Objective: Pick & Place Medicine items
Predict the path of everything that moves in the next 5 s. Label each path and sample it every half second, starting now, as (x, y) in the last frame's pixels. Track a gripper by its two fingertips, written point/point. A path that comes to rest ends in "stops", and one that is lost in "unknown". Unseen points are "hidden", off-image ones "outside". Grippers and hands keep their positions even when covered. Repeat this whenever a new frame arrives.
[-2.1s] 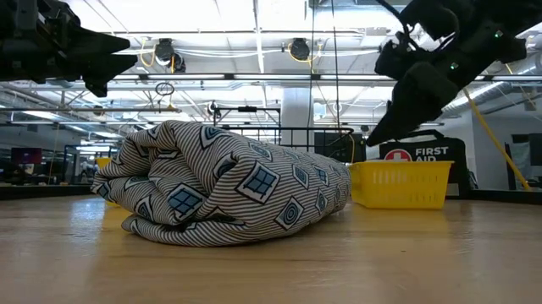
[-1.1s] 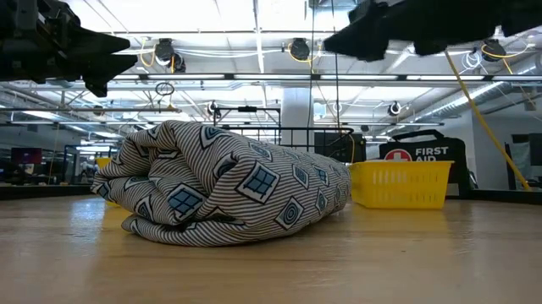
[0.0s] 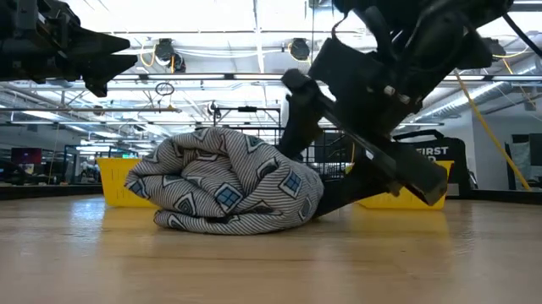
rolled patterned cloth: (226, 182) (229, 175) (235, 127) (250, 77) (265, 102) (281, 127) (281, 141) (278, 152) (278, 159) (283, 162) (283, 162)
yellow plastic basket: (400, 185) (400, 185) (400, 185) (400, 185) (400, 185) (400, 185) (405, 185) (411, 185) stops
robot's right gripper: (321, 193)/(291, 161) (306, 184)/(303, 182) (292, 101)/(292, 101) (286, 23)/(286, 23) (292, 42)/(292, 42) (303, 101)/(303, 101) (299, 126)/(300, 124) (290, 127)/(292, 125) (283, 113)/(286, 111) (282, 101)/(285, 100) (298, 79)/(300, 80)

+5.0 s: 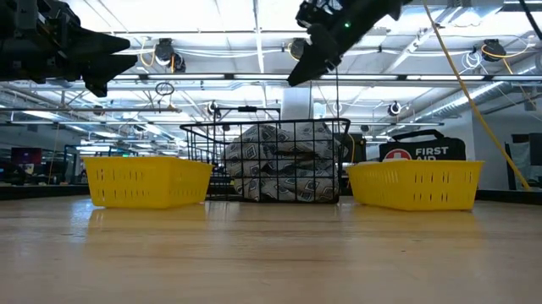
rolled patterned cloth: (283, 162) (283, 168) (283, 170) (283, 172) (283, 172) stops
yellow plastic basket: (415, 185) (415, 185) (415, 185) (415, 185) (415, 185) (415, 185) (415, 185) (414, 185) (413, 185) (389, 184) (379, 184)
robot's right gripper: (298, 79)/(300, 80) (298, 144)/(299, 143) (298, 151)/(298, 149) (289, 81)/(289, 84) (308, 116)/(306, 116) (302, 116)/(302, 116) (315, 104)/(314, 102) (422, 108)/(419, 108) (453, 159)/(449, 159) (412, 150)/(410, 149) (401, 143)/(399, 142)

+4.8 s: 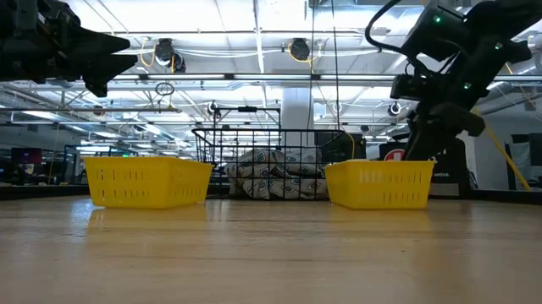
yellow plastic basket: (379, 184) (379, 184) (379, 184) (374, 184) (366, 180) stops
robot's left gripper: (140, 60)/(130, 45) (140, 60)/(130, 45) (140, 60)/(130, 45) (140, 60)/(130, 45) (140, 60)/(130, 45) (140, 60)/(130, 45) (140, 60)/(130, 45) (139, 55)/(129, 38) (141, 61)/(133, 42) (139, 67)/(133, 44) outside/(9, 18)
robot's right gripper: (405, 149)/(403, 147) (400, 110)/(397, 113) (427, 136)/(417, 140) (406, 153)/(399, 153) (383, 140)/(379, 140) (375, 86)/(371, 89) (413, 37)/(408, 42) (421, 45)/(418, 49) (421, 62)/(418, 66) (420, 82)/(416, 86) (420, 84)/(417, 88)

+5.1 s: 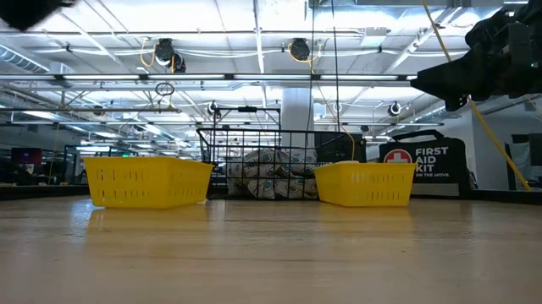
pink bandage roll: hidden hidden hidden hidden (7, 196) (13, 195) (15, 197) (16, 197) (95, 110) (148, 115) (174, 157)
robot's left gripper: outside outside outside outside outside outside outside/(23, 201) outside/(20, 203) (91, 112)/(101, 108) (150, 113)/(157, 112) (166, 156)/(172, 155)

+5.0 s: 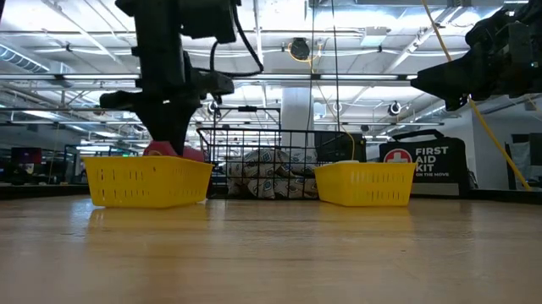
yellow plastic basket: (148, 182) (162, 182) (172, 182) stops
pink bandage roll: (173, 155) (185, 175) (192, 172) (194, 177) (193, 186) stops
robot's left gripper: (166, 154)/(173, 153) (183, 168)/(192, 167) (195, 166)/(203, 165) (190, 166)/(214, 163) (191, 142)/(217, 135) (129, 74)/(152, 47) outside outside outside outside outside

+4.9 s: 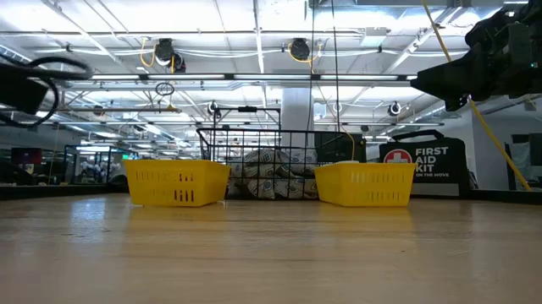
black bandage roll: hidden hidden hidden hidden hidden (194, 122) (186, 130) (174, 144) (171, 163) (167, 182) (165, 186)
robot's left gripper: outside outside outside outside (106, 129)/(119, 125) (198, 113)/(207, 107) (193, 142)/(202, 137) (178, 148)/(188, 144) (170, 173)/(180, 170) (164, 174)/(187, 168) (166, 161)/(193, 150)

